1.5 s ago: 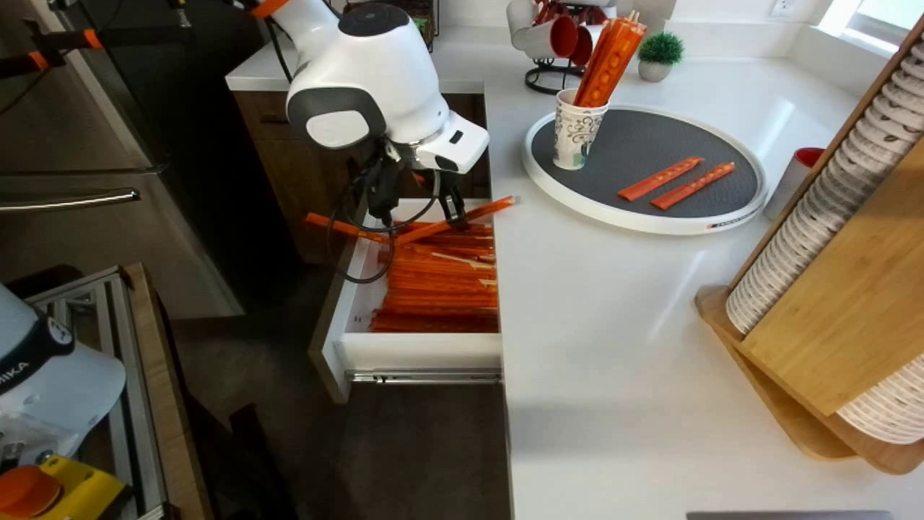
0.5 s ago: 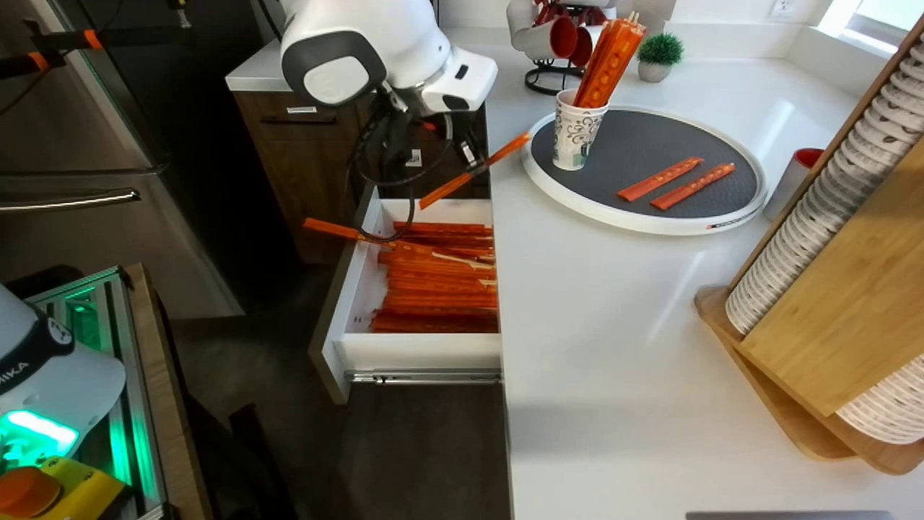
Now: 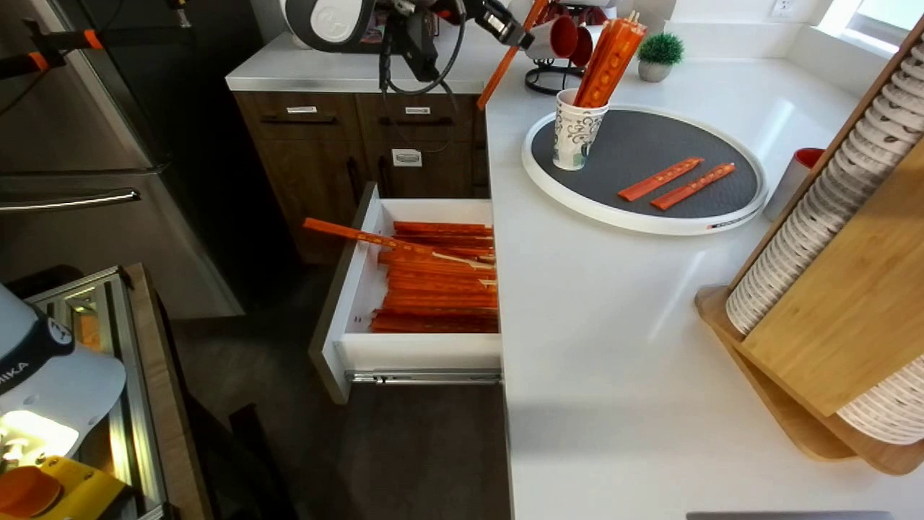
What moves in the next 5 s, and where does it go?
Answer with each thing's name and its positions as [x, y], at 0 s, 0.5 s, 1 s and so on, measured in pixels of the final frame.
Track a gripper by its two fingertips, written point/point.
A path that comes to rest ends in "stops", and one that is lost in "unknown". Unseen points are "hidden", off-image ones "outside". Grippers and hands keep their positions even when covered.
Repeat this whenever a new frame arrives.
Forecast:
red chopstick packet: [513, 51] [548, 45] [584, 39] [640, 56] [778, 160] stops
patterned paper cup: [576, 130] [582, 129] [588, 128] [598, 129] [624, 140] stops
bundle of red chopstick packets: [596, 87] [607, 90] [618, 94] [633, 106] [664, 150] stops
gripper: [529, 42]/[527, 40] outside [613, 14]/[610, 13] [617, 36]/[598, 25] [617, 38]/[586, 19] [613, 60]/[585, 39] [605, 79]/[581, 58] [582, 104]/[559, 83] [527, 158]/[503, 134] [462, 141]/[439, 116] [401, 167]/[395, 137]

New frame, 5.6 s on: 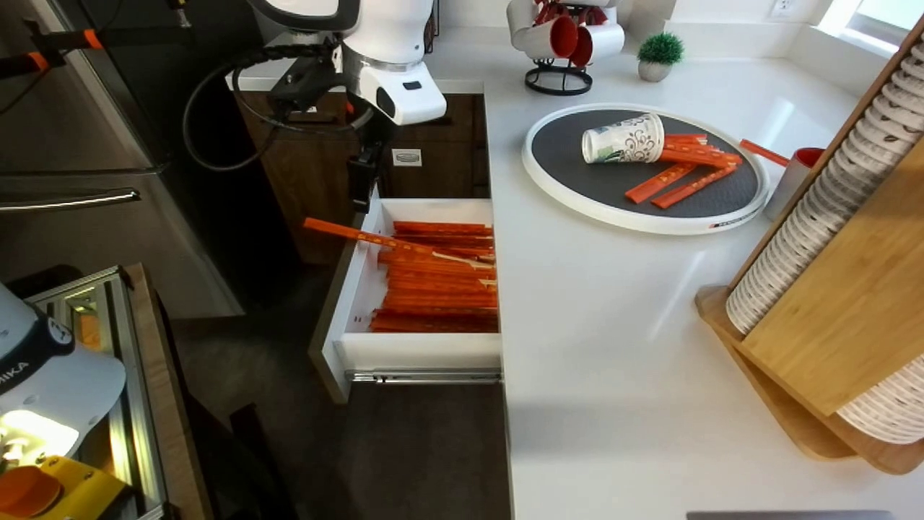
red packet with exposed chopstick: [393, 244] [393, 244] [393, 244] [393, 244] [393, 244] [393, 244] [397, 245] [411, 250] [426, 254] [438, 256] [445, 257]
white drawer with brown front: [419, 287] [419, 287] [419, 287] [419, 287] [419, 287] [419, 287] [419, 287] [421, 287] [422, 287] [431, 287] [439, 287]
gripper: [362, 213]/[375, 177] [340, 203]/[349, 169] [268, 203]/[283, 169] [226, 220]/[237, 202] [235, 221]/[235, 221] [274, 231]/[274, 231] [294, 232]/[294, 232] [317, 244]/[317, 243] [335, 252]/[335, 251] [350, 250]/[350, 250] [356, 243]/[357, 242]

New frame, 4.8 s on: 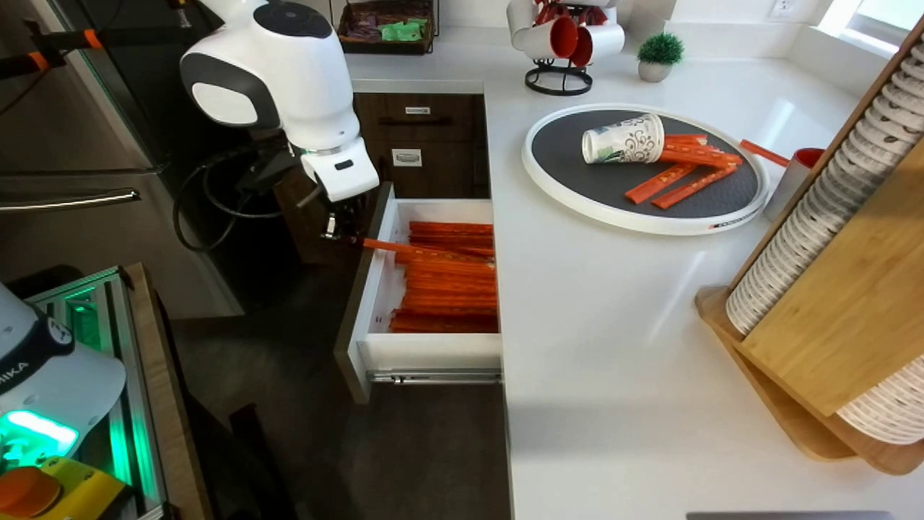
red packet with exposed chopstick: [445, 257] [445, 257] [445, 257] [445, 257] [445, 257] [446, 256] [453, 251] [453, 242] [412, 216] [377, 179] [382, 122]
gripper: [355, 247]/[355, 247] [367, 234]/[371, 224] [390, 236]/[398, 204] [409, 244]/[414, 208] [419, 261]/[424, 223] [428, 277]/[432, 248] [443, 266]/[443, 259] [446, 254]/[446, 252] [412, 237]/[412, 235] [374, 201]/[374, 199] [384, 140]/[384, 138]

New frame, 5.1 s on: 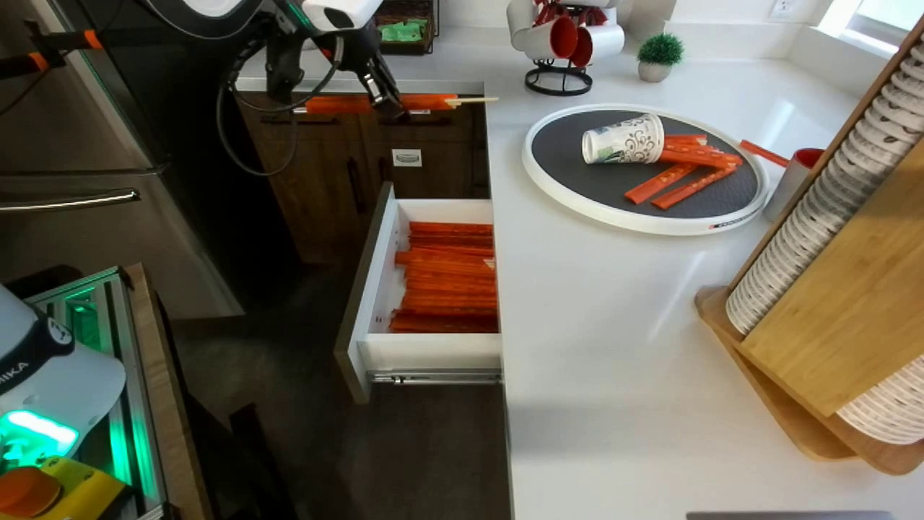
red packet with exposed chopstick: [397, 103] [462, 88] [514, 86] [567, 92] [626, 107] [658, 125] [656, 159] [644, 175] stops
gripper: [406, 122]/[405, 120] [497, 112]/[495, 110] [509, 105]/[508, 103] [571, 105]/[570, 103] [626, 122]/[625, 119] [658, 141]/[658, 138] [662, 161]/[658, 150] [655, 139]/[640, 110] [654, 78]/[628, 51] [619, 30]/[581, 15] outside

